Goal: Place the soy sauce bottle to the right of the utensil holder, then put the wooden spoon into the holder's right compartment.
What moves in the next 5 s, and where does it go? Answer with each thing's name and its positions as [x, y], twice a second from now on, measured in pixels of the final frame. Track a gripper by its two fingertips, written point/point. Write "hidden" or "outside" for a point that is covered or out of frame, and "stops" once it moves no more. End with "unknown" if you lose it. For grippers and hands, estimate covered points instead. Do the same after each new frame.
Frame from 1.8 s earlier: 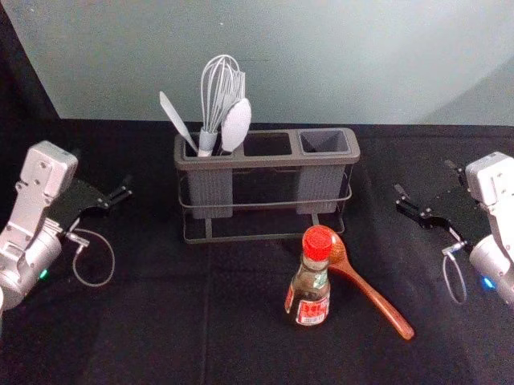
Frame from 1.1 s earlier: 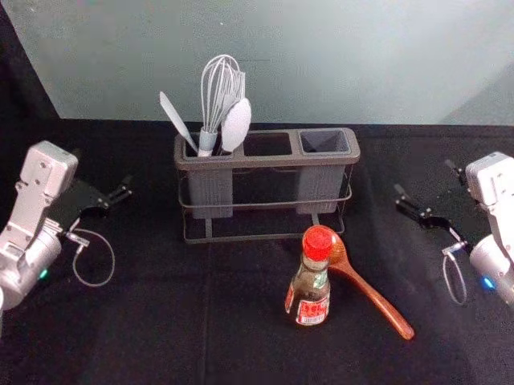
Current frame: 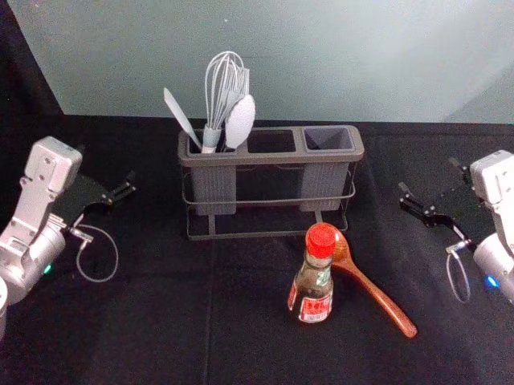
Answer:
soy sauce bottle with red cap: [310, 280] [310, 280] [310, 280] [310, 280] [310, 280] [310, 280] [311, 279] [312, 277] [332, 260] [374, 224] [389, 201]
robot's right gripper: [402, 196]/[449, 172] [406, 227]/[453, 201] [381, 253]/[427, 223] [347, 281]/[390, 246] [311, 286]/[353, 246] [295, 275]/[336, 236] [292, 268]/[328, 234] [301, 258]/[320, 241] [325, 237]/[341, 222] [381, 194]/[398, 182] [389, 177]/[406, 167]

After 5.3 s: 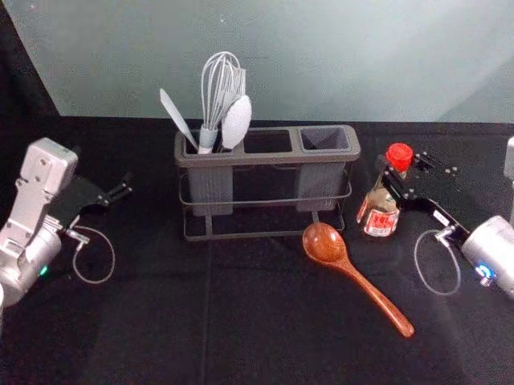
soy sauce bottle with red cap: [384, 194] [380, 187] [378, 184] [373, 186] stops
robot's right gripper: [383, 169]/[400, 160] [380, 161]/[397, 153] [378, 155]/[394, 148] [371, 155]/[405, 141] [391, 152]/[437, 133] [367, 211]/[415, 188] [335, 252]/[380, 228] [335, 252]/[380, 228] [334, 255]/[379, 231] [320, 265]/[362, 240] [305, 262]/[344, 236]

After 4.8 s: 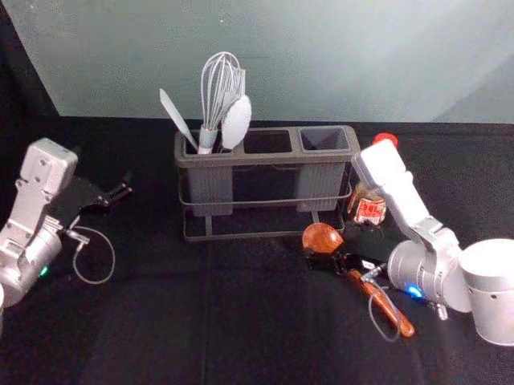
wooden spoon: [354, 276] [356, 274] [355, 275] [353, 277] [353, 277] [353, 277] [355, 272] [363, 265] [371, 241] [374, 228] [378, 218]
robot's right gripper: [309, 263]/[349, 237] [300, 264]/[338, 238] [303, 261]/[342, 235] [303, 261]/[341, 236] [300, 262]/[338, 238] [300, 262]/[335, 239] [303, 256]/[335, 235] [310, 249]/[343, 224] [312, 217]/[349, 191] [325, 183]/[366, 158] [326, 184]/[366, 159]

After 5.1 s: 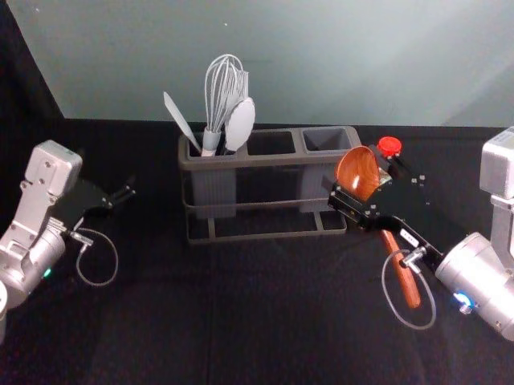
wooden spoon: [378, 217] [361, 172] [346, 128] [336, 81] [326, 57] [319, 52] [317, 68] [318, 98] [318, 104] [318, 110] [318, 116]
robot's right gripper: [325, 185]/[366, 159] [316, 166]/[357, 141] [291, 84]/[335, 58] [293, 37]/[337, 14] [288, 11]/outside [288, 8]/outside [293, 33]/[334, 19] [291, 57]/[331, 44] [290, 70]/[329, 57] [292, 74]/[331, 61] [291, 74]/[332, 60]

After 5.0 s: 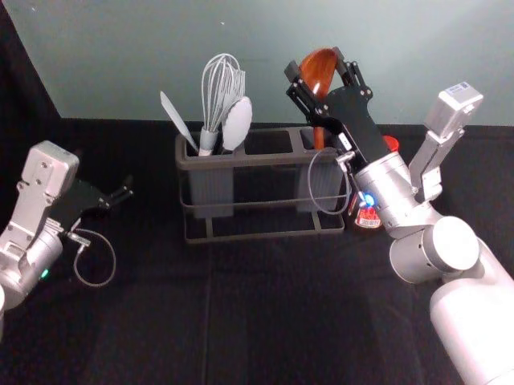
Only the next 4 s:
wooden spoon: [318, 116] [317, 124] [316, 131] [315, 137] [315, 138] stops
robot's right gripper: [291, 74]/[332, 60] [289, 73]/[336, 56] [309, 54]/[363, 28] [363, 54]/[420, 23] [414, 76]/[472, 48] [417, 136]/[469, 115] [411, 158]/[461, 138] stops

